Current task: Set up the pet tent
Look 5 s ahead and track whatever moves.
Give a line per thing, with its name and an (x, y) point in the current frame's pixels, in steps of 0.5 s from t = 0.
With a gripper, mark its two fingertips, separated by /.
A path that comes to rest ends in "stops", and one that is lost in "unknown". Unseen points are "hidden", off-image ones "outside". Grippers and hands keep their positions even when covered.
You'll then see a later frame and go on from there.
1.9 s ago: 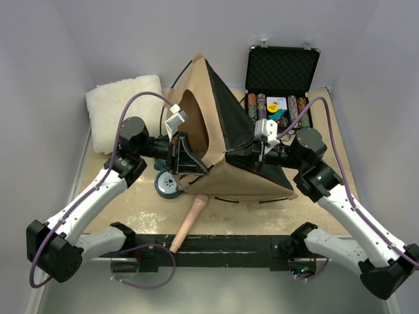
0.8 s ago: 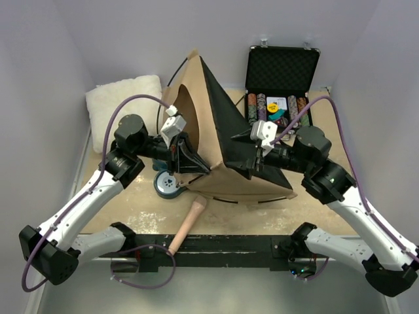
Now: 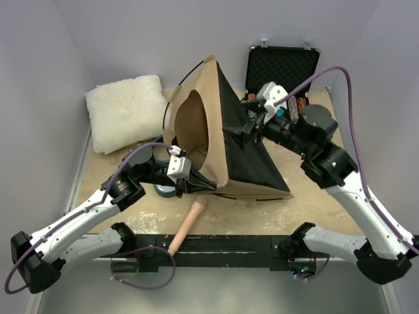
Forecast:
tan and black pet tent: (221, 140) (221, 139) (218, 144) (215, 153) (224, 170) (235, 177) (236, 179) (237, 179) (234, 146) (225, 143) (228, 158)
thin black tent pole: (165, 114) (164, 114) (161, 117) (155, 123) (187, 121) (188, 121) (189, 121) (192, 118) (177, 103) (171, 105) (171, 110)
robot's left gripper: (216, 187)/(216, 187) (217, 188)/(217, 188) (211, 180)/(210, 196) (179, 137)/(188, 164) (122, 53)/(152, 63) (135, 103)/(150, 104) (179, 110)/(188, 112) (196, 112)/(199, 112) (181, 90)/(181, 90) (177, 103)/(177, 103) (173, 104)/(173, 104)
robot's right gripper: (223, 127)/(240, 104) (213, 67)/(235, 53) (202, 71)/(203, 71) (184, 86)/(184, 86) (190, 121)/(190, 121) (216, 153)/(216, 153) (220, 160)/(220, 160) (218, 151)/(218, 151) (227, 128)/(228, 118) (260, 179)/(262, 144) (264, 199)/(261, 166)

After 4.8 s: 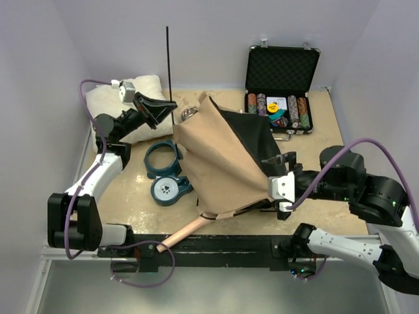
tan and black pet tent: (227, 158) (230, 158) (231, 161) (231, 166) (233, 165) (238, 154) (241, 148) (241, 155) (243, 156) (245, 159) (247, 163)
thin black tent pole: (172, 110) (169, 111) (169, 112) (170, 114) (170, 119) (171, 128) (173, 134) (173, 138) (171, 142) (173, 150) (175, 163)
robot's left gripper: (175, 103)/(176, 103) (170, 104)/(170, 104) (172, 104)/(172, 104) (174, 106)/(174, 106) (175, 110)/(176, 110) (185, 122)/(185, 123) (180, 113)/(185, 127) (174, 84)/(179, 104) (179, 92)/(179, 97) (186, 111)/(187, 111) (192, 135)/(192, 136)
robot's right gripper: (262, 194)/(261, 161) (252, 207)/(242, 171) (218, 108)/(233, 68) (198, 112)/(207, 92) (201, 109)/(201, 109) (195, 94)/(195, 94) (212, 112)/(212, 112) (213, 117)/(213, 117) (208, 121)/(208, 120) (202, 121)/(202, 121) (201, 133)/(201, 133)

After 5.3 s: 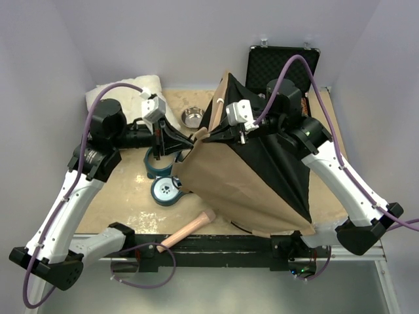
tan and black pet tent: (249, 165) (252, 165) (254, 163) (255, 163) (256, 163) (254, 162) (253, 163) (253, 164) (256, 162) (259, 159) (260, 158)
thin black tent pole: (175, 171) (179, 174) (181, 175) (181, 175) (182, 175) (182, 175) (181, 175) (180, 175) (183, 177) (187, 180) (188, 182)
robot's left gripper: (194, 144)/(194, 144) (197, 149)/(197, 149) (199, 152)/(199, 152) (197, 152)/(197, 152) (198, 151)/(198, 151) (200, 153)/(200, 153) (199, 152)/(199, 153) (197, 152)/(197, 152) (186, 151)/(188, 159) (189, 162)/(190, 165) (195, 162)/(195, 162)
robot's right gripper: (203, 138)/(203, 138) (203, 141)/(203, 141) (204, 142)/(204, 142) (205, 143)/(205, 143) (204, 145)/(204, 144) (201, 148)/(201, 147) stops

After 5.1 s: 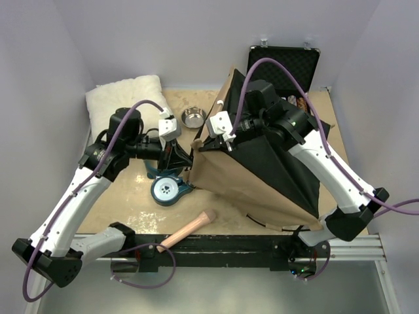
tan and black pet tent: (260, 158) (266, 155) (271, 152) (276, 147) (269, 135) (270, 134) (269, 133) (265, 133) (254, 132) (250, 120) (250, 119)
thin black tent pole: (189, 182) (193, 181) (198, 181) (207, 181) (212, 187) (214, 187) (217, 188) (220, 187) (223, 184) (232, 169) (231, 168)
robot's left gripper: (194, 163)/(194, 163) (194, 163)/(194, 163) (195, 164)/(195, 164) (201, 160)/(201, 160) (203, 161)/(203, 161) (204, 160)/(204, 160) (207, 160)/(207, 160) (208, 159)/(208, 159) (209, 134)/(209, 134) (205, 104)/(205, 104) (203, 101)/(203, 101)
robot's right gripper: (199, 150)/(198, 150) (200, 152)/(200, 152) (202, 159)/(200, 152) (218, 166)/(218, 135) (208, 155)/(212, 124) (201, 156)/(203, 124) (197, 161)/(197, 130) (198, 163)/(199, 131) (219, 147)/(230, 109) (245, 186)/(249, 156) (262, 199)/(259, 181)

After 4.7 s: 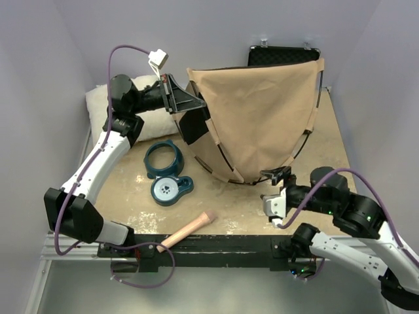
tan and black pet tent: (250, 120) (249, 119) (250, 118) (250, 116) (253, 138) (274, 160) (296, 155) (298, 156) (295, 164) stops
thin black tent pole: (232, 169) (230, 168) (231, 166) (236, 155) (245, 141) (277, 119) (307, 98) (311, 109) (308, 125) stops
robot's left gripper: (205, 102)/(205, 102) (203, 102)/(203, 102) (202, 101)/(202, 101) (193, 82)/(194, 83) (157, 53)/(166, 59) (157, 70)/(169, 79) (160, 77)/(173, 86) (164, 83)/(177, 92) (177, 98)/(189, 111) (209, 121)/(215, 141) (218, 119)/(225, 138)
robot's right gripper: (260, 194)/(259, 172) (265, 192)/(259, 176) (267, 174)/(267, 173) (264, 169)/(264, 168) (263, 147)/(263, 147) (295, 130)/(295, 130) (324, 108)/(324, 108) (307, 113)/(322, 115) (294, 122)/(322, 98) (291, 135)/(312, 111) (307, 137)/(333, 121)

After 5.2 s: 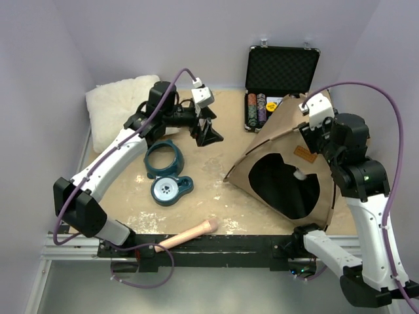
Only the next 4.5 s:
tan and black pet tent: (294, 164) (292, 154) (290, 134) (286, 164) (289, 160) (288, 157) (301, 178) stops
thin black tent pole: (308, 125) (308, 116) (314, 104) (313, 104) (312, 106) (302, 95) (316, 127) (318, 131) stops
robot's left gripper: (216, 118)/(223, 138) (231, 125)/(235, 147) (251, 104)/(258, 124) (256, 130)/(256, 130) (264, 127)/(264, 127) (255, 121)/(255, 121) (275, 111)/(270, 127) (197, 73)/(209, 89) (158, 115)/(173, 127) (248, 196)/(251, 218)
robot's right gripper: (312, 133)/(327, 125) (327, 115)/(327, 115) (326, 111)/(326, 111) (302, 132)/(335, 111) (275, 158)/(293, 126) (282, 145)/(305, 110) (280, 153)/(301, 119) (262, 135)/(279, 109) (248, 86)/(268, 66) (260, 79)/(285, 56)

